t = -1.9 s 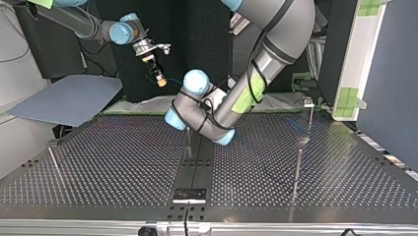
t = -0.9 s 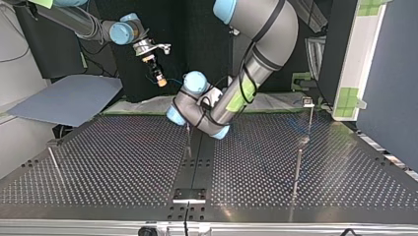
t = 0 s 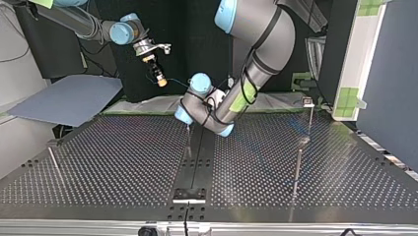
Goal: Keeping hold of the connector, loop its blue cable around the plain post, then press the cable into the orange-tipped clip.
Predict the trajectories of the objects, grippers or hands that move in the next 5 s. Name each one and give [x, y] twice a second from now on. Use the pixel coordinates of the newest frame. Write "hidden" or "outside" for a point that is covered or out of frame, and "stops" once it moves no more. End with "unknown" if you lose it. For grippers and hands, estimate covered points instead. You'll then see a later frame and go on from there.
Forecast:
blue cable with connector: [250, 140] [251, 137] [252, 136] [252, 134] stops
robot's left gripper: [203, 96] [210, 93] [213, 96] [215, 96] [216, 92] [214, 92] [215, 95] [220, 98] [221, 96] [218, 101] [209, 105]

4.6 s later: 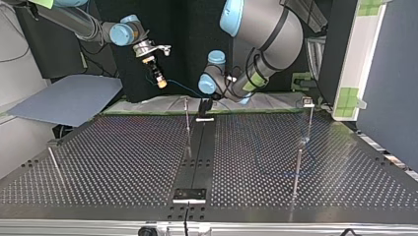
robot's left gripper: [216, 102] [207, 105] [208, 109] [209, 113] [212, 108] [214, 107] [212, 107] [213, 105] [210, 102] [207, 99] [204, 99]
robot's right gripper: [163, 84] [163, 84] [163, 84] [163, 84] [163, 84] [163, 84] [162, 84] [158, 86] [158, 86] [156, 86] [152, 88]

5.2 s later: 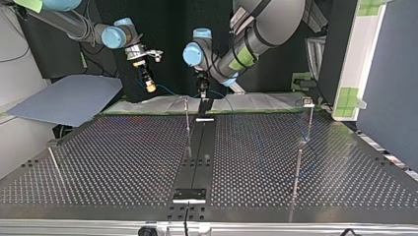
robot's left gripper: [203, 97] [203, 98] [204, 98] [203, 102] [201, 102] [199, 103] [198, 103] [197, 105] [195, 107] [197, 110] [197, 115]
robot's right gripper: [152, 88] [152, 87] [154, 85] [153, 87] [152, 90] [152, 92] [153, 93] [153, 94] [153, 95] [152, 99] [150, 103]

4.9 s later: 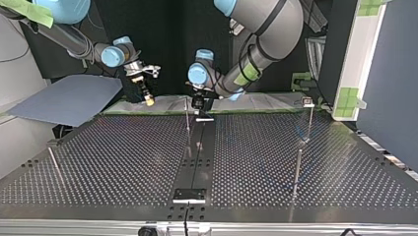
robot's left gripper: [197, 114] [200, 115] [201, 119] [201, 119] [199, 122] [202, 125] [204, 127] [206, 127] [205, 127] [207, 122] [203, 117]
robot's right gripper: [150, 102] [149, 105] [148, 108] [147, 110] [150, 111] [149, 117] stops

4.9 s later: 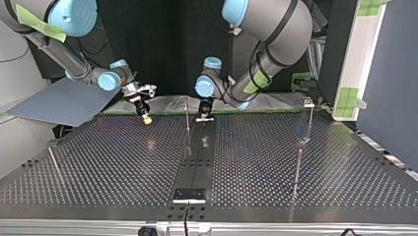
robot's left gripper: [204, 117] [201, 111] [203, 104] [192, 97] [191, 96] [192, 95] [193, 94] [198, 88] [204, 82] [212, 71] [221, 58]

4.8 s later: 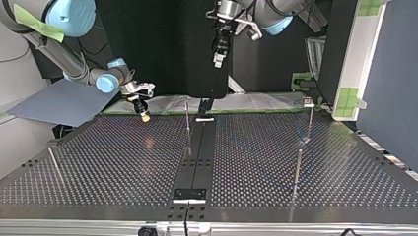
blue cable with connector: [243, 141] [242, 141] [242, 141] [240, 141] [234, 141] [228, 141] [223, 141] stops
robot's left gripper: [218, 63] [227, 50] [235, 40] stops
robot's right gripper: [147, 117] [145, 118] [145, 119] [139, 125] [125, 138] [106, 147] [88, 149] [80, 146] [83, 146] stops

